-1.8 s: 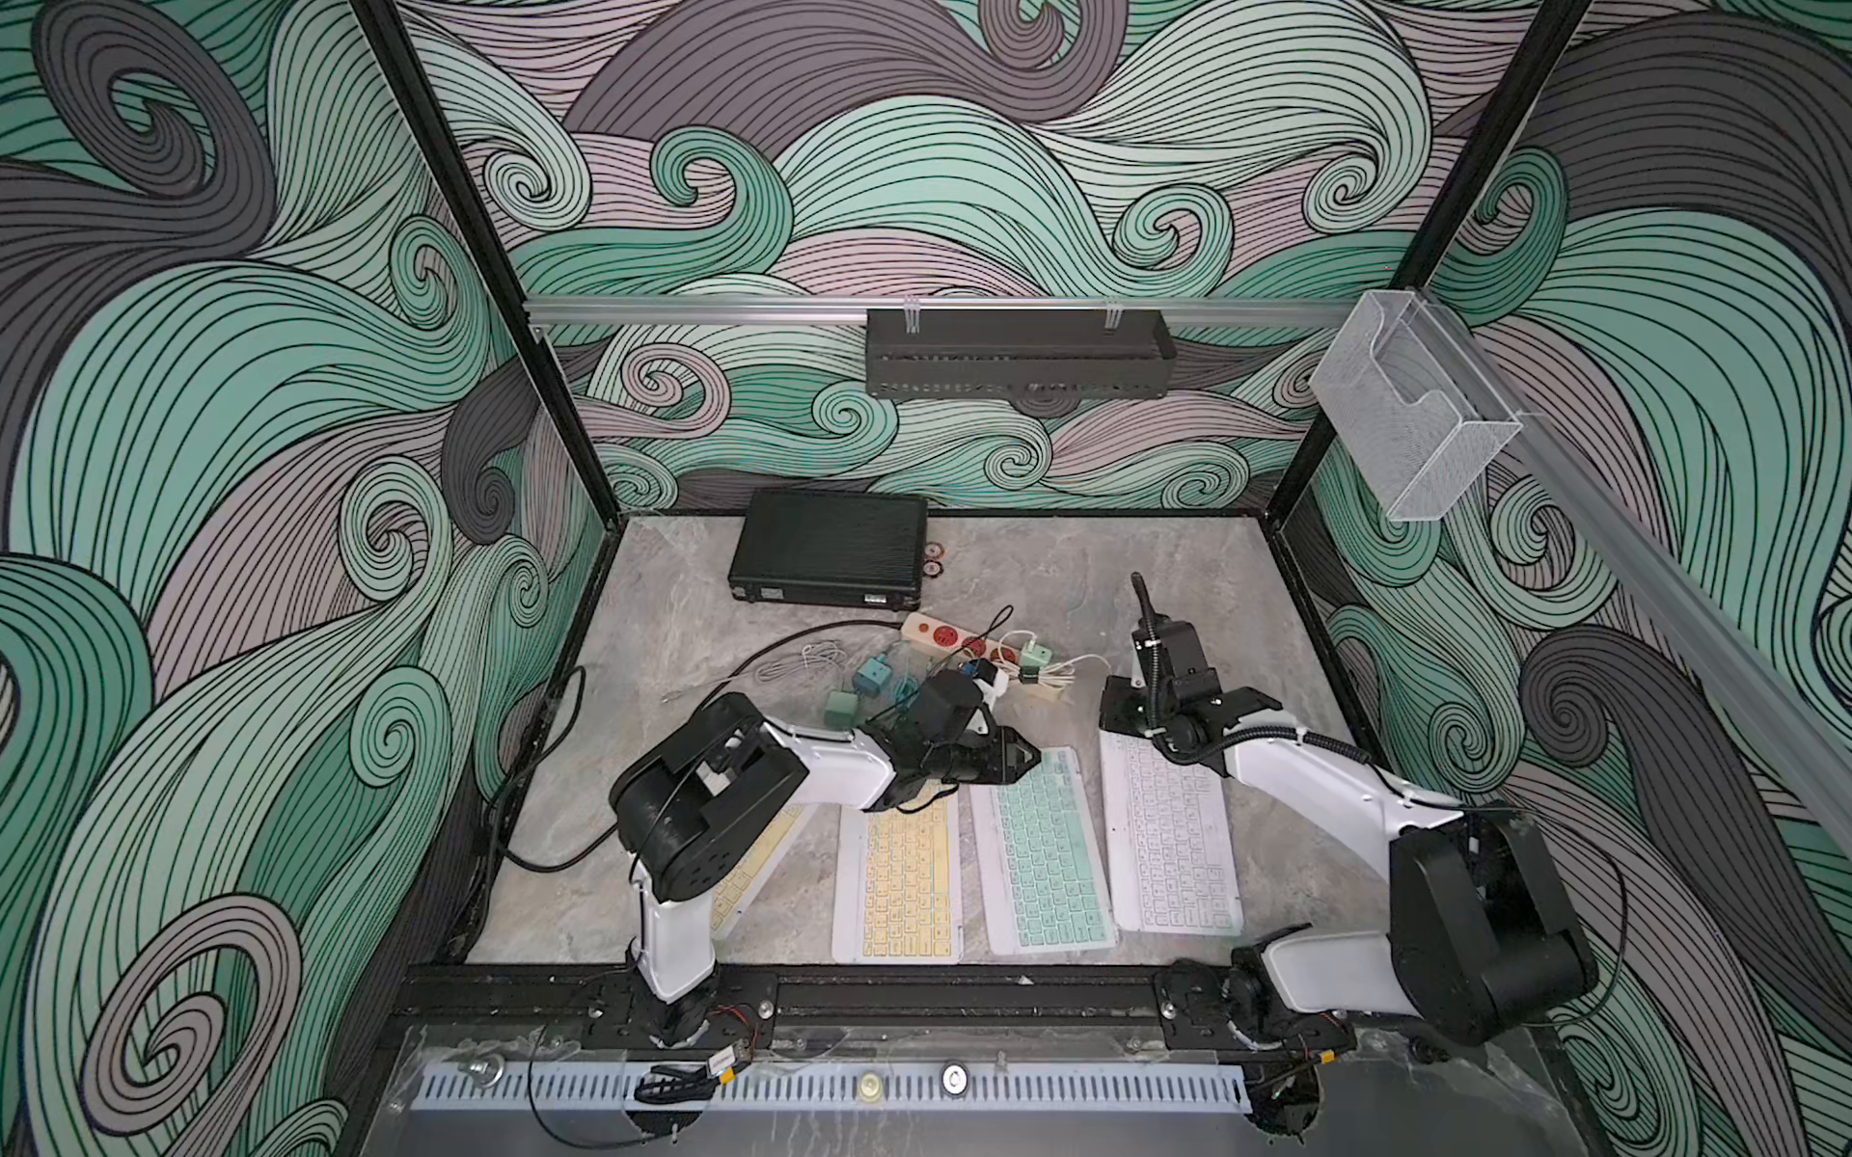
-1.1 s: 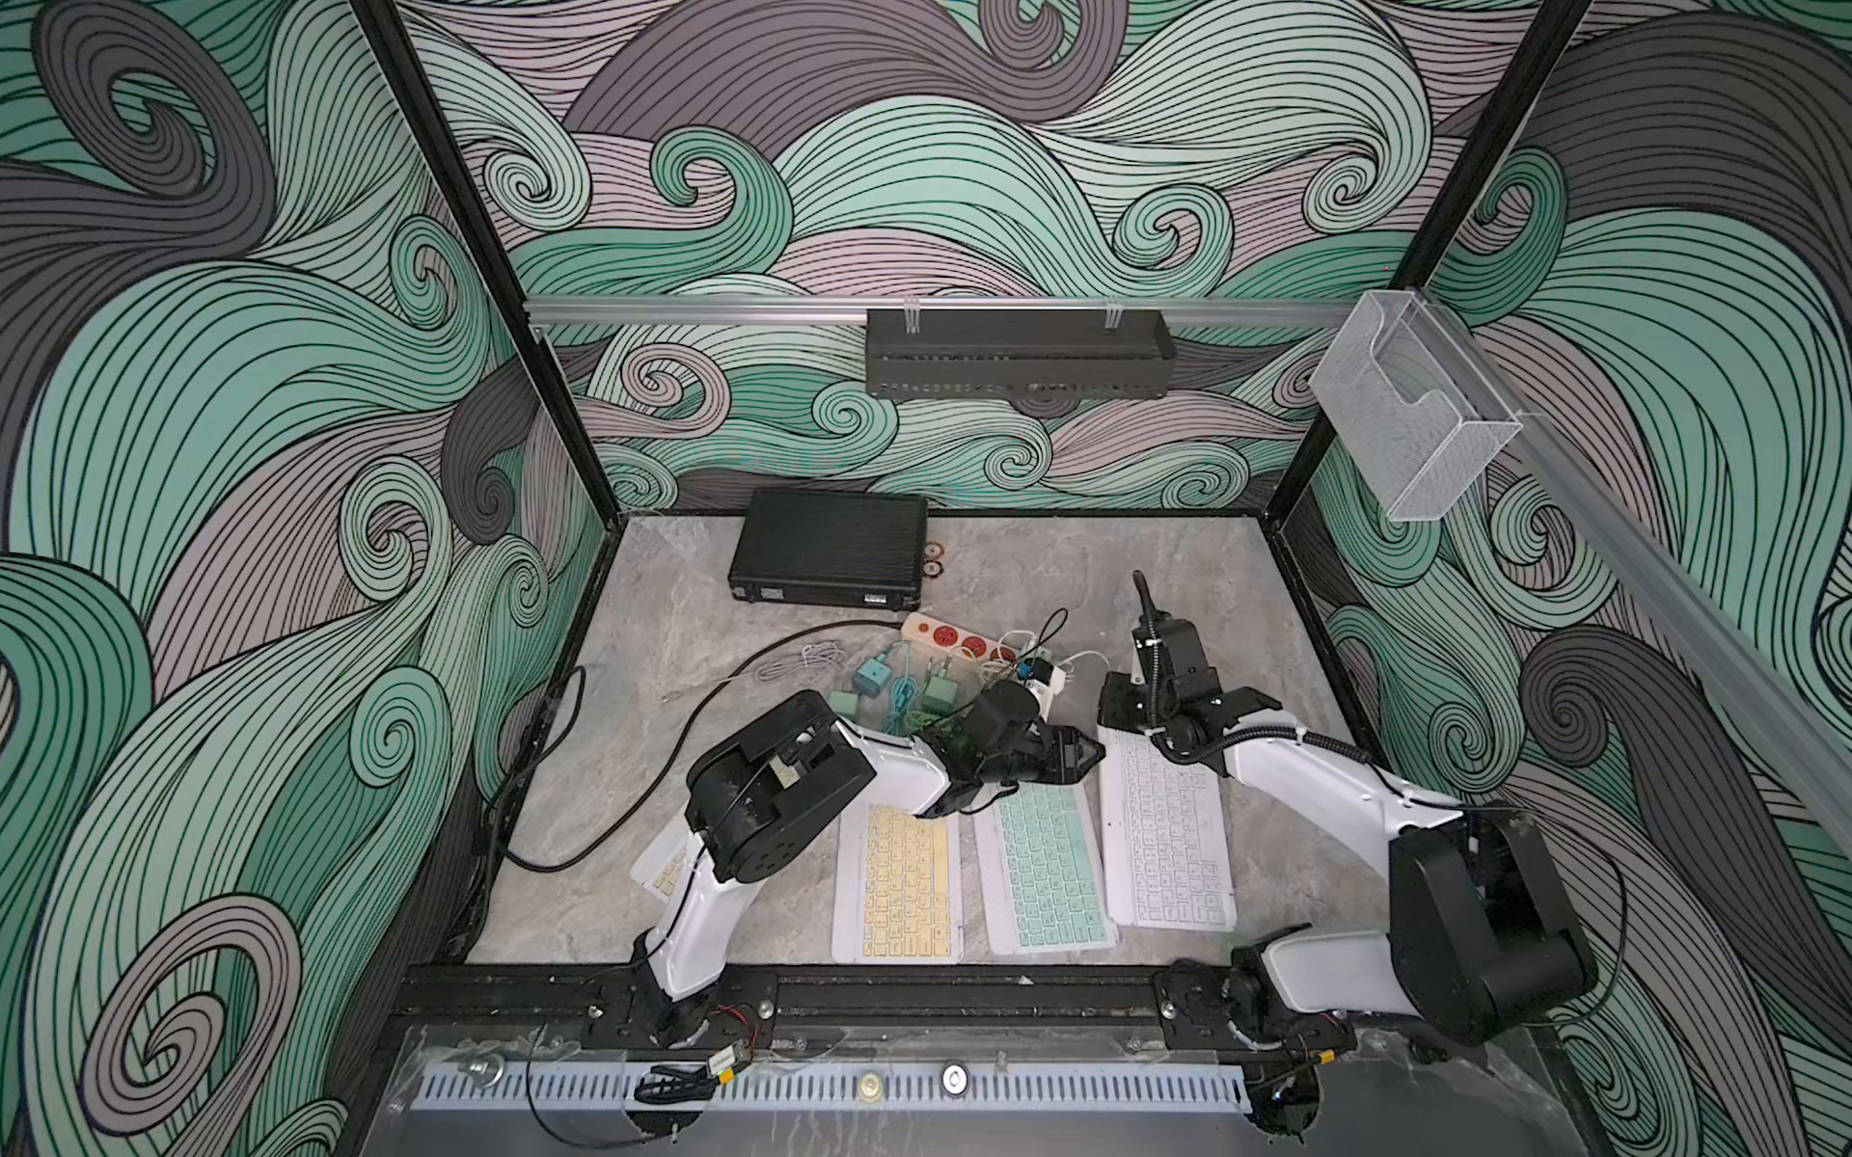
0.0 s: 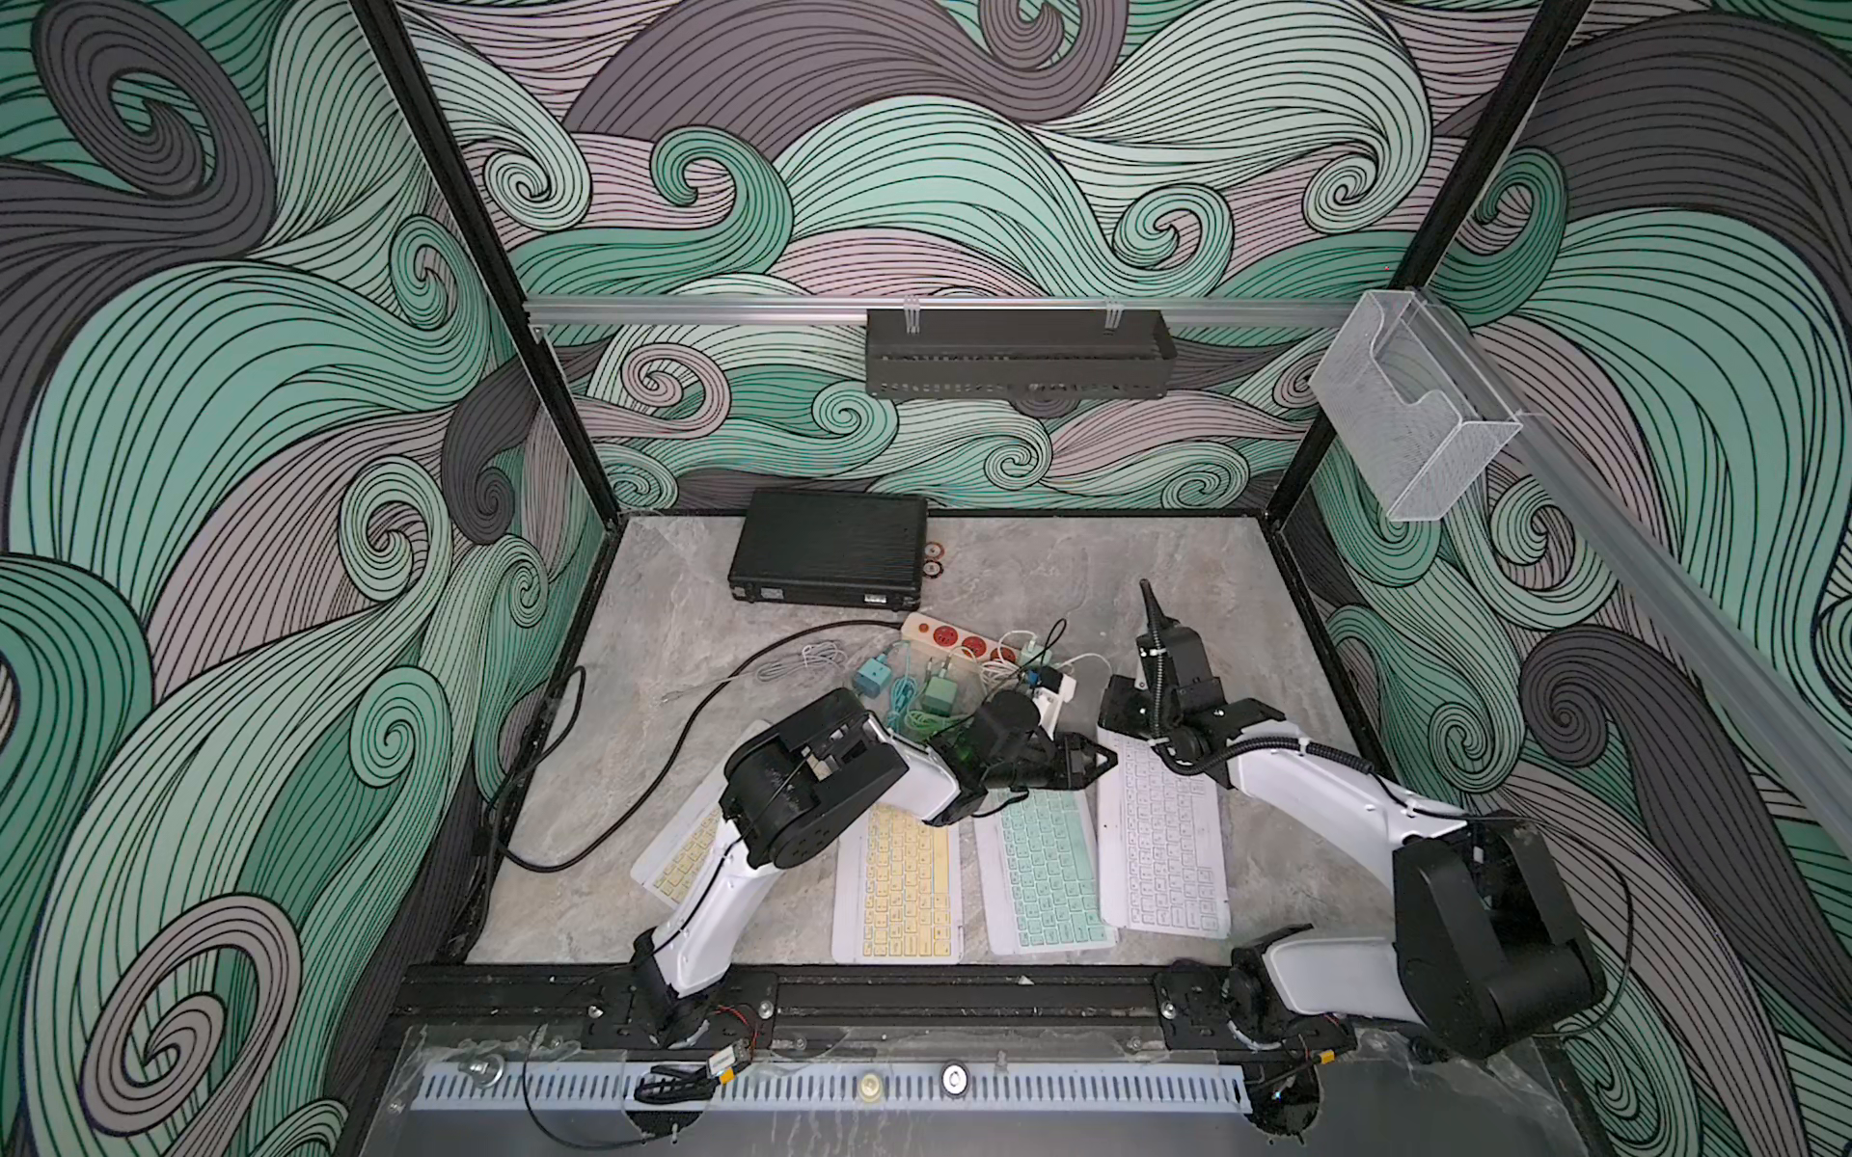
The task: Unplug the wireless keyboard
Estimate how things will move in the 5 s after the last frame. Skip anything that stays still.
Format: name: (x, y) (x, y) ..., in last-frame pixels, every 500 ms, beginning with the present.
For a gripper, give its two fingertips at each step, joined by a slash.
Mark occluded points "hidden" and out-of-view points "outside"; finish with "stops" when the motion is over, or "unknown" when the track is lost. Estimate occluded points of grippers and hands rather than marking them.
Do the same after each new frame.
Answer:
robot's right gripper: (1108, 700)/(1113, 702) (1108, 696)/(1118, 699) (1107, 693)/(1119, 697) (1114, 694)/(1119, 697) (1114, 694)/(1119, 696) (1115, 690)/(1120, 691) (1108, 676)/(1112, 678) (1126, 680)/(1131, 683) (1132, 682)/(1137, 684) (1134, 682)/(1139, 684) (1135, 678)/(1152, 686)

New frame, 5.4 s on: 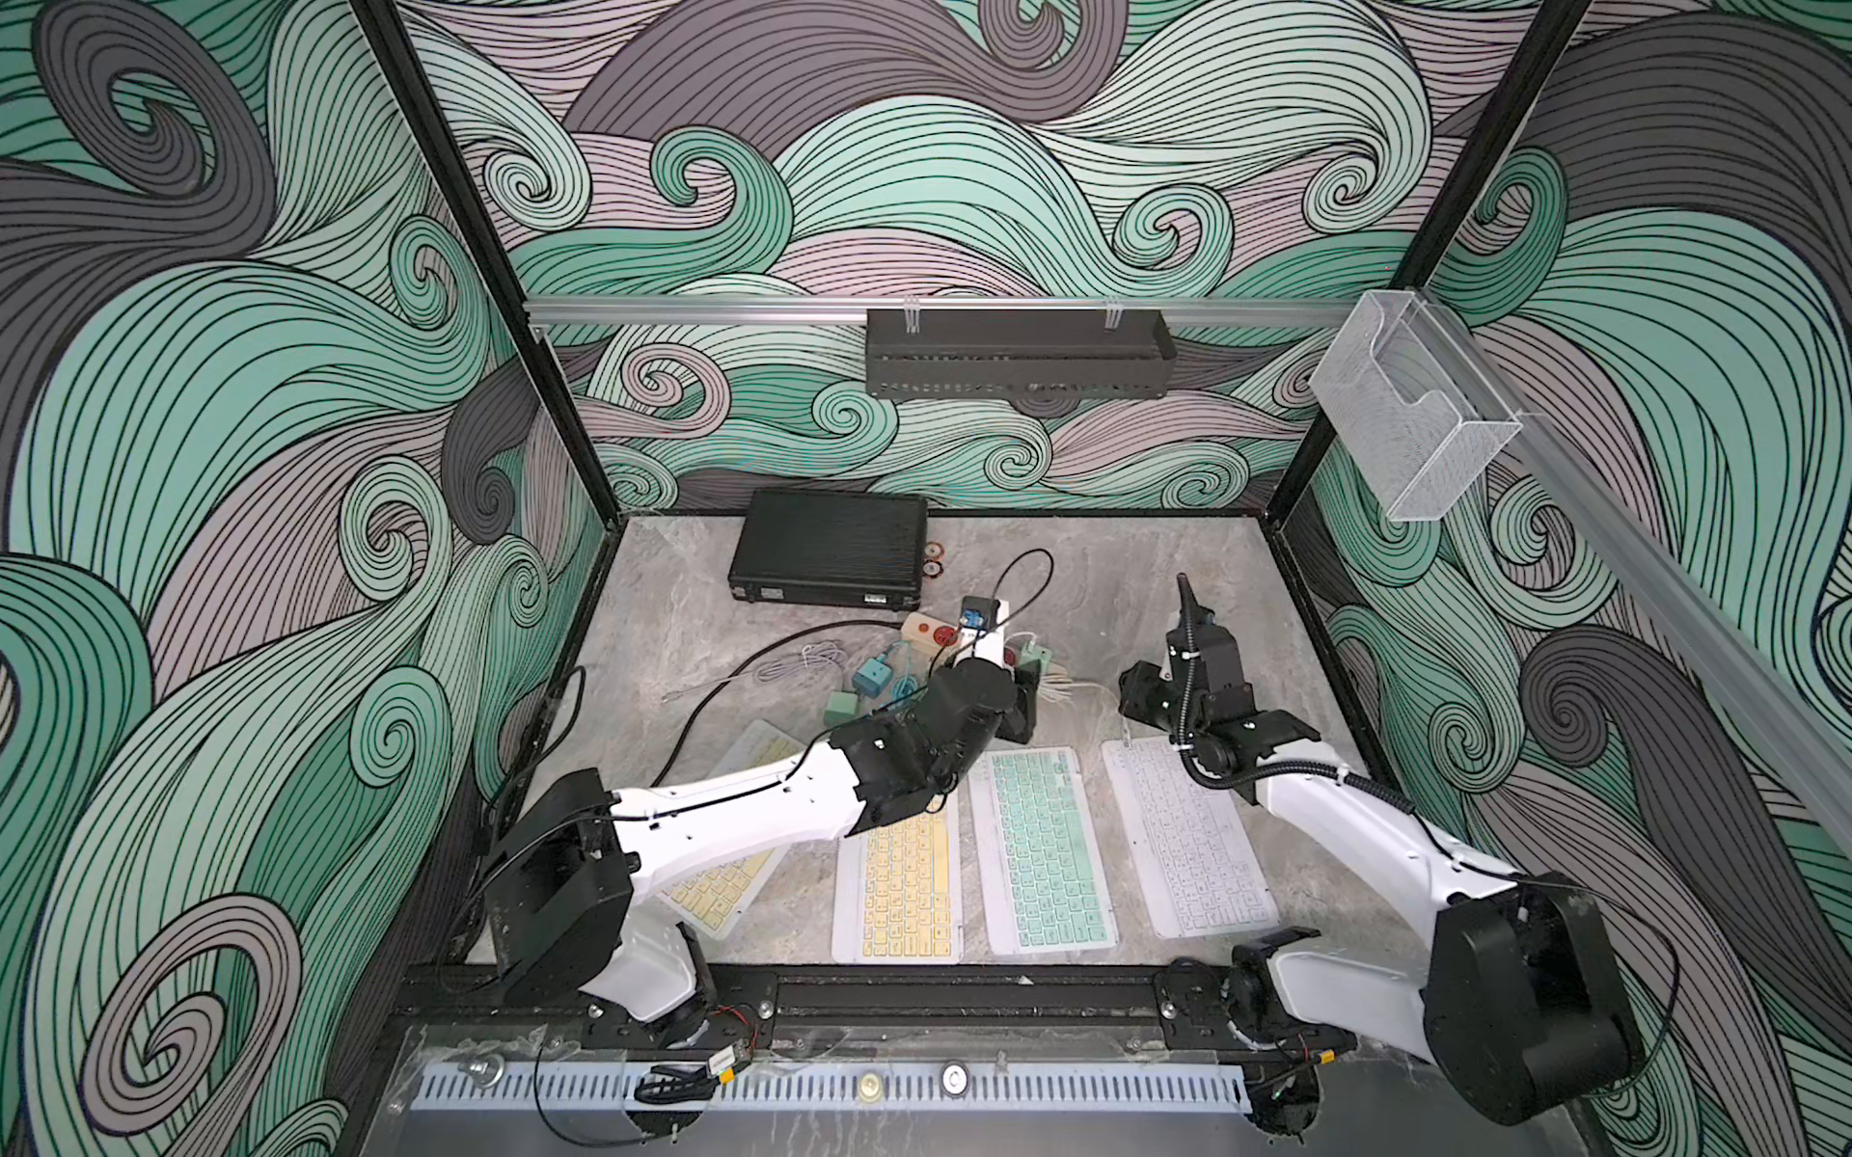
robot's left gripper: (996, 654)/(1034, 661) (905, 646)/(933, 648) (909, 609)/(930, 606) (932, 645)/(943, 643) (948, 646)/(957, 645) (957, 656)/(964, 655) (955, 639)/(962, 638) (975, 630)/(981, 629) (984, 638)/(989, 636) stops
robot's right gripper: (1121, 678)/(1143, 686) (1090, 676)/(1120, 678) (1047, 619)/(1071, 602) (1041, 646)/(1056, 622) (1044, 672)/(1057, 645) (1042, 691)/(1053, 668) (1031, 661)/(1045, 636) (1024, 668)/(1038, 641) stops

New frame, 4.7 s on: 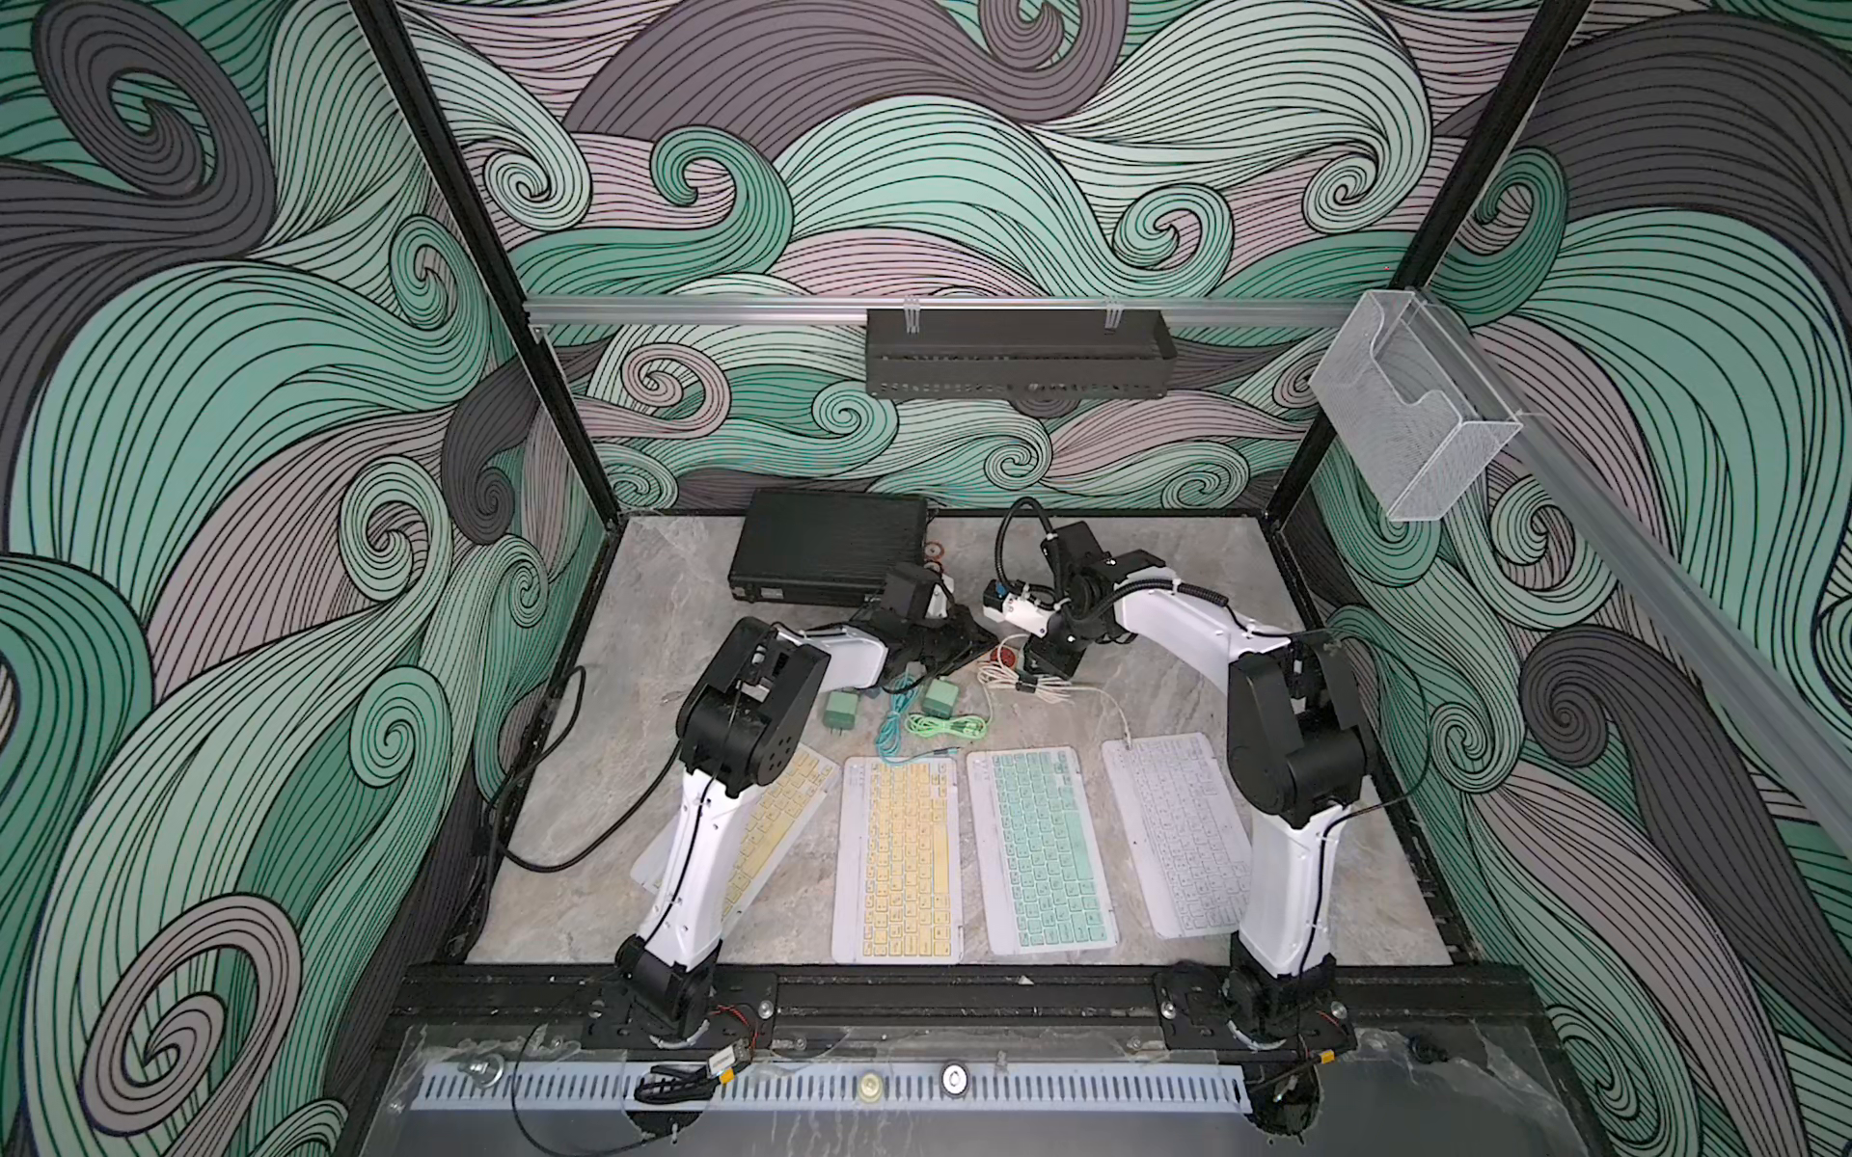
robot's left gripper: (992, 645)/(996, 642) (998, 643)/(1001, 640) (998, 642)/(1001, 640) (998, 642)/(1000, 640) (998, 642)/(1000, 640) (998, 642)/(1000, 640) (998, 641)/(999, 640) (992, 638)/(993, 637) (980, 643)/(987, 639) (935, 667)/(947, 662) (928, 664)/(941, 660)

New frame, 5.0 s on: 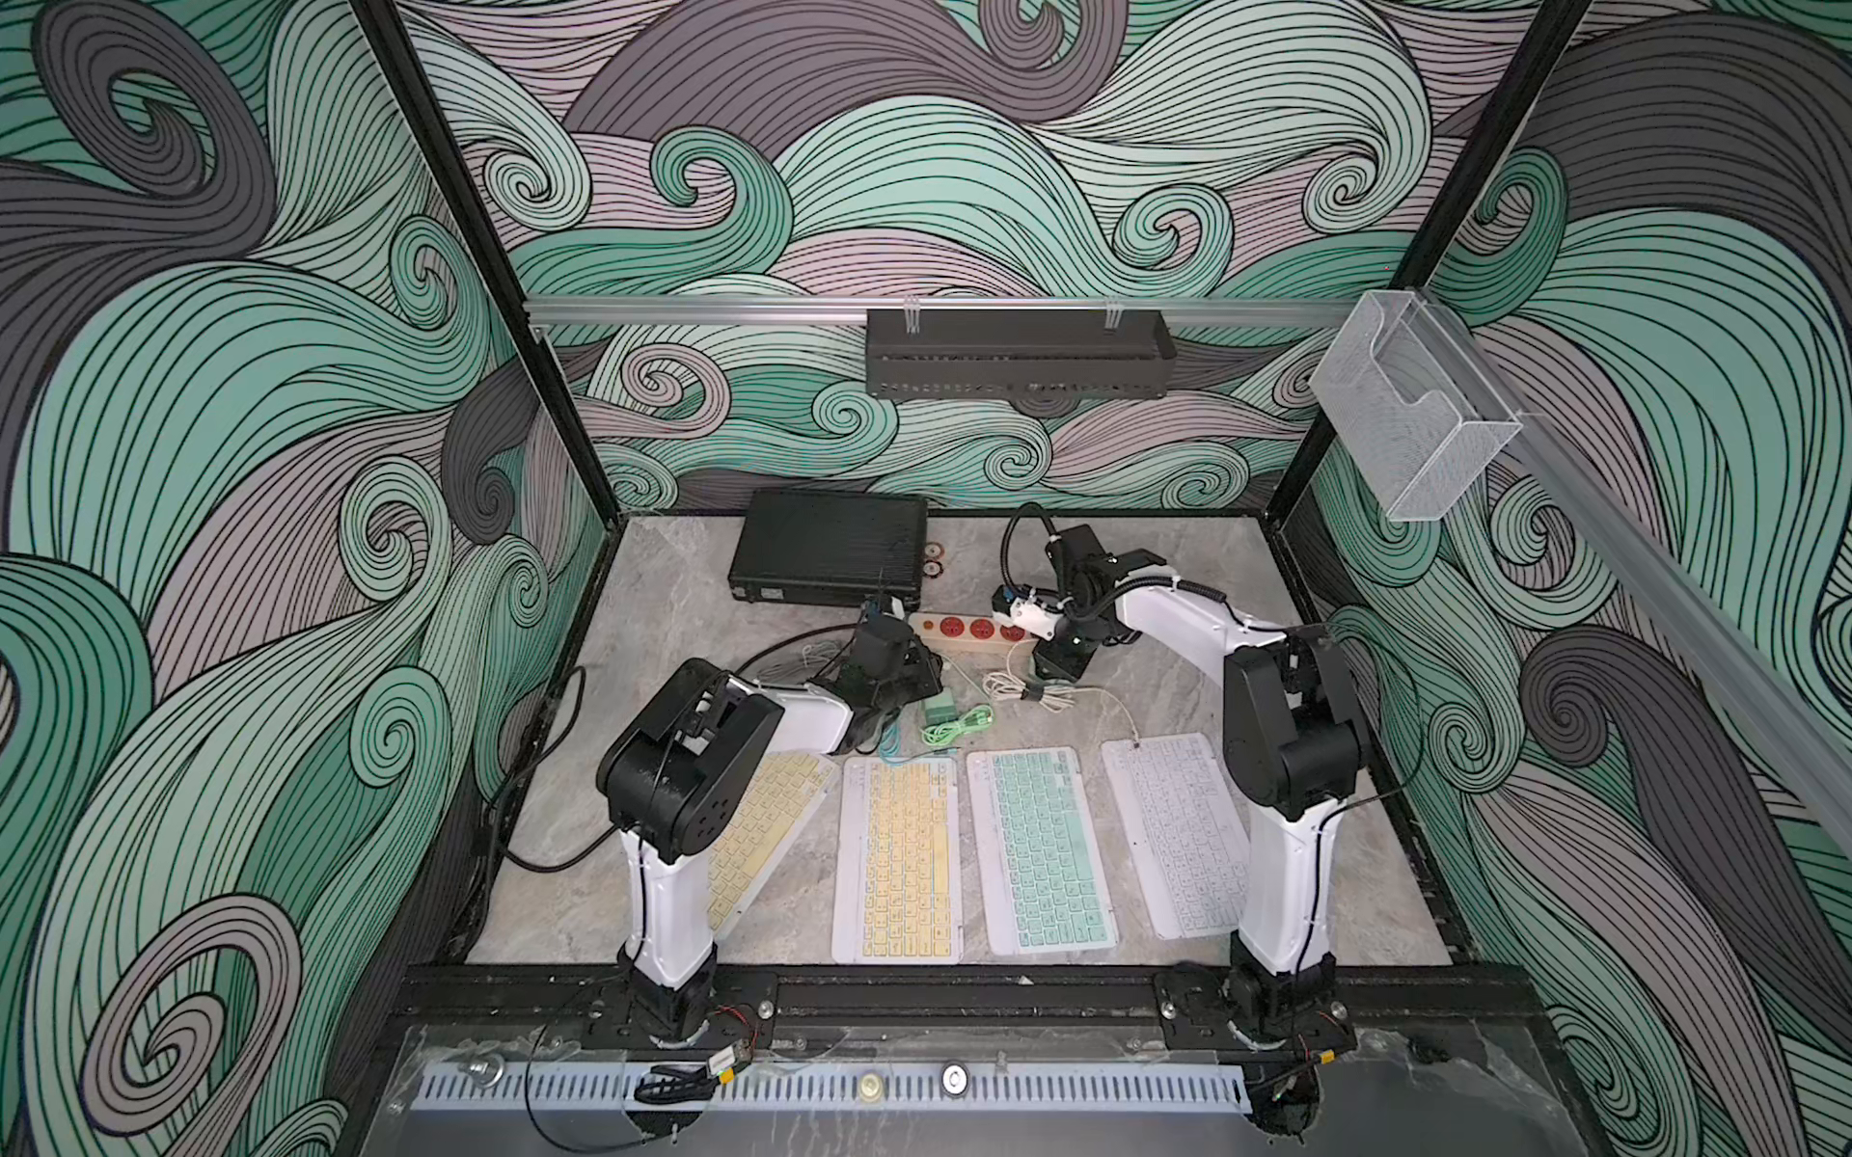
robot's left gripper: (928, 664)/(941, 660) (929, 656)/(943, 653) (927, 655)/(940, 652) (927, 655)/(940, 652) (927, 655)/(940, 652) (928, 655)/(940, 652) (927, 654)/(939, 652) (922, 647)/(934, 646) (918, 646)/(930, 644) (897, 645)/(909, 643) (705, 672)/(757, 653)
robot's right gripper: (1042, 674)/(1049, 661) (1042, 688)/(1048, 675) (1045, 703)/(1050, 690) (1047, 709)/(1054, 692) (1051, 694)/(1063, 668) (1085, 636)/(1105, 632) (1094, 715)/(1114, 717) (1083, 733)/(1101, 735) (1091, 670)/(1108, 672) (1104, 673)/(1129, 676) (1172, 654)/(1229, 666)

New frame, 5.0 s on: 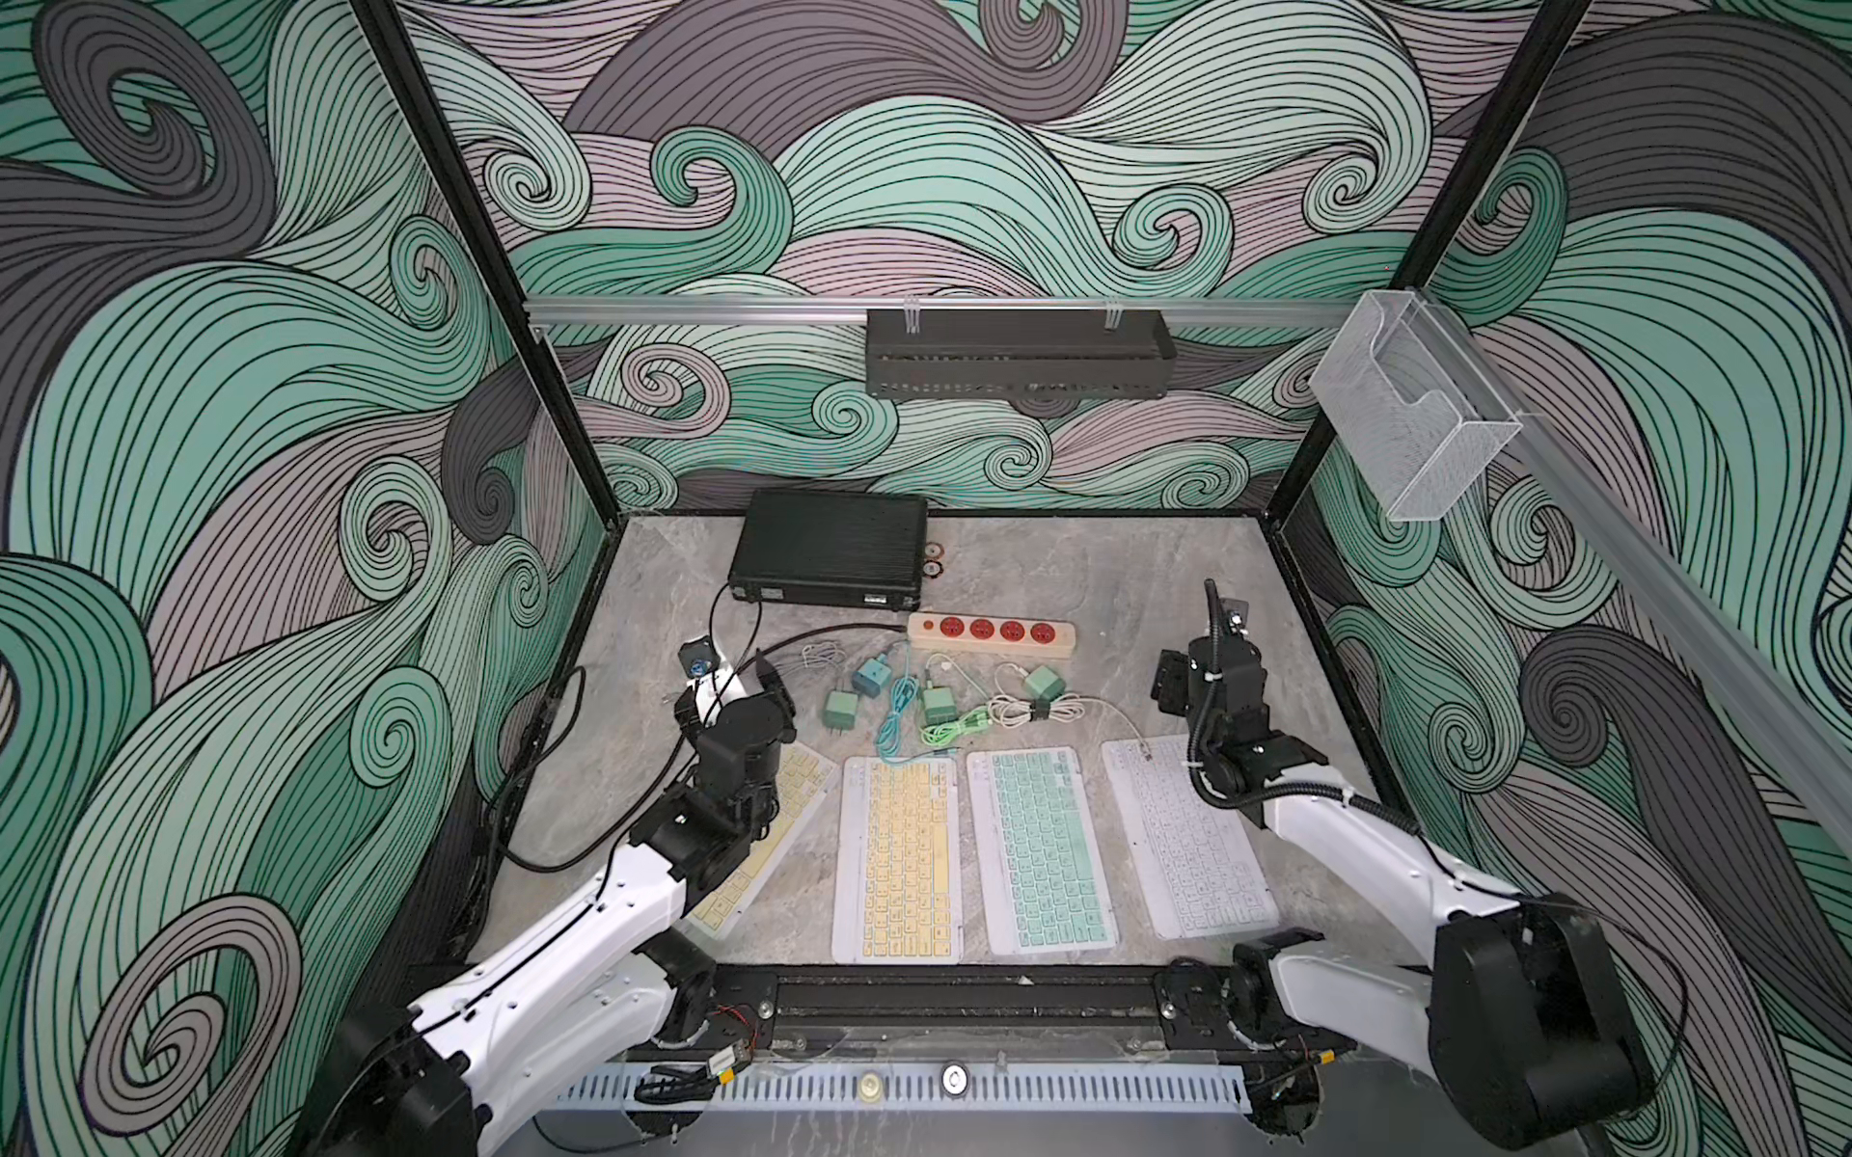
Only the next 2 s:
robot's left gripper: (704, 672)/(757, 653) (641, 712)/(690, 694) (642, 685)/(693, 666) (649, 667)/(716, 648) (653, 674)/(720, 657)

